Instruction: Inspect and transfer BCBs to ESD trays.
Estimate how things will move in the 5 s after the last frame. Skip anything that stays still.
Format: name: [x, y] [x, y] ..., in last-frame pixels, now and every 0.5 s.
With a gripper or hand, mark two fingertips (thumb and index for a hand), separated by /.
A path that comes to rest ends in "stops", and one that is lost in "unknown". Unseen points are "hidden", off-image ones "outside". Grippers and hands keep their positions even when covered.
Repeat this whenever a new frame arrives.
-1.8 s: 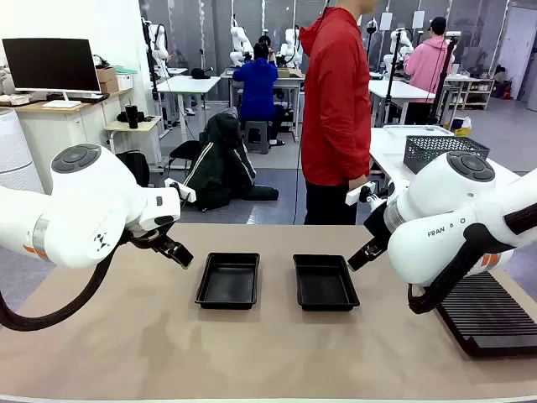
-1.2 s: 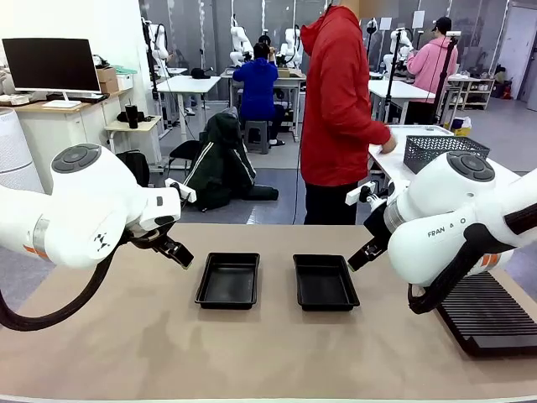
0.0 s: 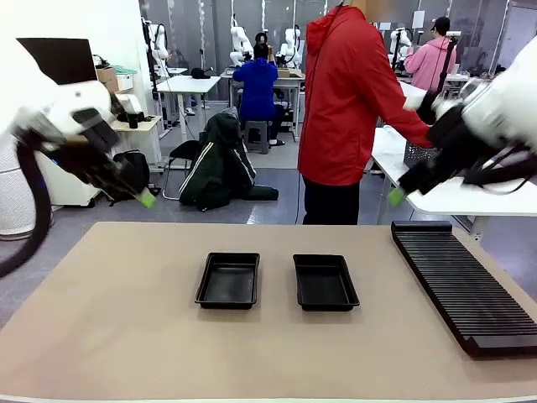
green circuit board: hidden hidden [444, 104] [430, 97] [430, 102] [431, 106] [431, 108] [430, 110] [428, 111] [431, 102] [434, 103]
hand on the left: [441, 157]/[445, 162] [449, 124]/[453, 130] [446, 101]/[449, 107] [427, 97]/[430, 101] [415, 109]/[416, 113] [403, 121]/[402, 125] [400, 123]/[399, 128] [406, 118]/[406, 123] [420, 107]/[422, 111] [429, 101]/[432, 104] [430, 102]/[433, 106]
hand on the right: outside outside outside [422, 95]/[431, 93] [421, 101]/[435, 94] [420, 107]/[438, 95] [420, 109]/[439, 96] [420, 109]/[435, 99] [417, 107]/[425, 103] [412, 98]/[419, 96] [414, 99]/[420, 98]
robot's left gripper: [149, 203]/[119, 195] [81, 159]/[48, 160] [51, 136]/[20, 148] [51, 133]/[20, 147] [52, 126]/[22, 143] [57, 115]/[30, 136] [58, 114]/[31, 136] [43, 100]/[13, 126] [37, 91]/outside [34, 86]/outside [30, 72]/outside
robot's right gripper: [420, 192]/[394, 199] [498, 153]/[470, 143] outside outside outside outside outside stops

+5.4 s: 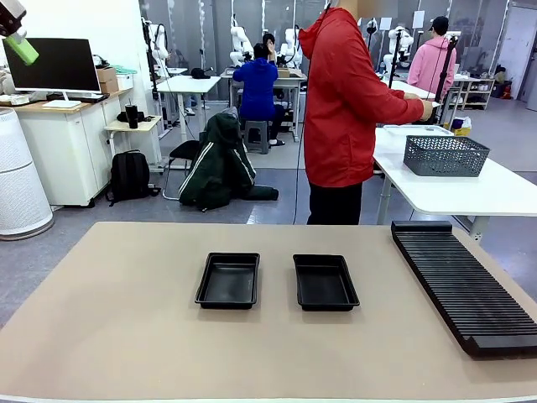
green circuit board: [434, 104] [434, 104] [433, 107] [433, 108] [432, 106] [430, 104] [426, 104] [422, 104] [407, 111] [417, 134] [443, 166]
hand on the left: [430, 102]/[434, 106] [430, 102]/[434, 106] [435, 104]/[437, 108] [436, 105]/[438, 109] [433, 106]/[435, 110] [430, 107]/[431, 111] [428, 104]/[430, 108] [426, 102]/[429, 106] [404, 106]/[406, 113] [362, 138]/[365, 145] [305, 190]/[311, 195]
hand on the right: [414, 99]/[420, 98] [414, 99]/[420, 98] outside outside outside outside outside outside [399, 109]/[406, 107] [417, 127]/[424, 126] [447, 157]/[455, 157]
robot's left gripper: [30, 61]/outside [27, 68]/outside [15, 61]/outside [15, 52]/outside stops

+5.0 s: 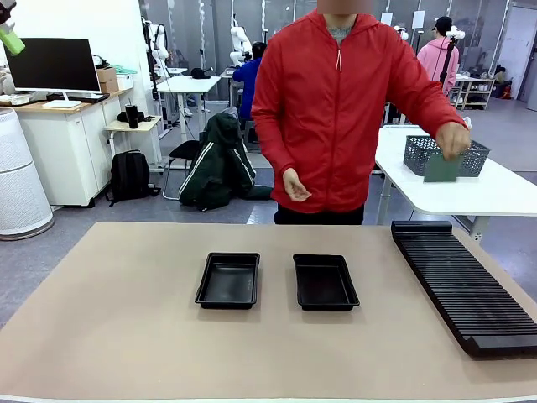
green circuit board: [443, 166] [450, 200] [456, 234] [463, 268] stops
hand on the left: [305, 190]/[311, 195] [300, 192]/[306, 197] [295, 194]/[300, 199] [290, 196]/[294, 201] [286, 199]/[288, 204] [279, 209]/[280, 213] [298, 203]/[301, 207] [364, 163]/[365, 168] [430, 123]/[428, 128] [441, 149]/[446, 153] [443, 154]/[449, 157]
hand on the right: [447, 157]/[455, 157] [453, 191]/[461, 191] [459, 224]/[468, 225] [465, 258]/[474, 259] [461, 253]/[472, 258] [435, 222]/[445, 231] [396, 186]/[399, 192] outside outside outside outside
robot's right gripper: outside outside outside outside outside outside outside outside [529, 155]/[526, 174] [490, 188]/[504, 216] [465, 212]/[482, 240]

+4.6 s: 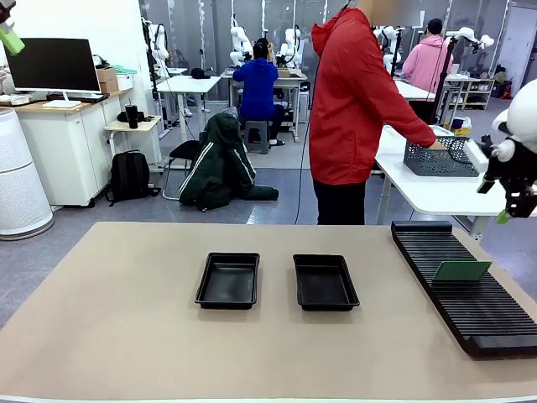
green circuit board: hidden hidden [452, 146] [434, 93] [434, 99] [432, 104] [432, 107] [430, 110] [429, 116] [435, 117] [435, 116]
hand on the left: [441, 154]/[448, 157] [443, 154]/[449, 157] [452, 145]/[460, 145] [441, 92]/[446, 100] [436, 97]/[441, 103] [425, 110]/[426, 116] [418, 118]/[417, 123] [420, 116]/[420, 121] [428, 113]/[429, 118] [436, 113]/[437, 118] [435, 113]/[436, 118]
hand on the right: outside outside outside [419, 90]/[430, 87] outside outside [419, 109]/[439, 96] [418, 109]/[432, 101] [415, 109]/[422, 107] stops
robot's right gripper: [484, 193]/[500, 220] [463, 217]/[479, 245] [457, 238]/[473, 266] [455, 247]/[470, 275] [455, 251]/[468, 280] [454, 251]/[468, 279] [454, 253]/[466, 279] [456, 260]/[465, 277] [459, 263]/[463, 270] [461, 268]/[462, 269] [462, 268]/[462, 269]

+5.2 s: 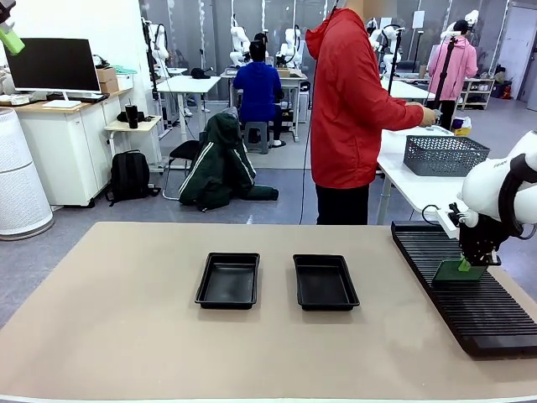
green circuit board: [461, 270] [461, 270] [461, 270] [497, 217] [531, 165] [535, 139] [535, 138] [495, 140] [456, 142] [399, 160] [447, 207]
green circuit board: [435, 115] [430, 113] [429, 103] [431, 102] [432, 101] [424, 104] [403, 118] [419, 154] [436, 191] [445, 234] [444, 240]
hand on the left: [435, 113]/[435, 118] [428, 113]/[432, 121] [435, 100]/[435, 107] [433, 102]/[433, 108] [431, 103]/[431, 109] [424, 99]/[428, 112] [399, 122]/[401, 130] [360, 148]/[364, 156] [321, 173]/[327, 181] [305, 186]/[312, 194] [303, 187]/[310, 194]
hand on the right: [417, 108]/[424, 107] [415, 105]/[421, 104] [408, 107]/[415, 107] [406, 108]/[413, 108] [405, 108]/[412, 108] [419, 97]/[429, 92] [403, 117]/[410, 118] [421, 150]/[429, 151] [440, 183]/[448, 185] [449, 225]/[458, 227] [448, 230]/[458, 232]
robot's right gripper: [462, 268]/[462, 269] [462, 268]/[462, 269] [462, 268]/[462, 268] [492, 230]/[492, 230] outside outside outside outside [490, 135]/[490, 135] [404, 155]/[403, 156] [425, 201]/[425, 201]

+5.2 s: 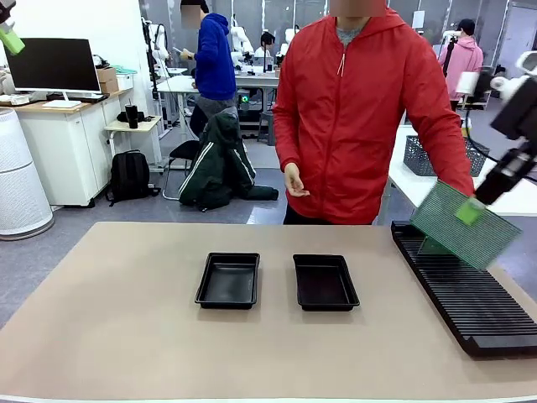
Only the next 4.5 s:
green circuit board: [466, 225] [477, 238] [464, 237] [445, 234] [427, 231] [353, 229] [266, 227] [228, 243] [227, 255] [225, 267]
hand on the left: [302, 187]/[309, 194] [299, 186]/[306, 193] [311, 184]/[315, 191] [325, 182]/[328, 189] [340, 180]/[340, 188] outside outside [443, 146]/[449, 145] outside outside
hand on the right: [448, 233]/[457, 234] [449, 230]/[459, 233] [426, 215]/[435, 218] [398, 197]/[404, 200] [370, 179]/[374, 182] outside outside outside outside outside
robot's right gripper: [464, 220]/[463, 220] [481, 235]/[480, 235] [481, 233]/[481, 233] [481, 233]/[481, 233] [458, 230]/[458, 230] [356, 218]/[356, 218] [274, 222]/[274, 221] [234, 237]/[233, 236] [230, 256]/[230, 255] [231, 262]/[231, 262]

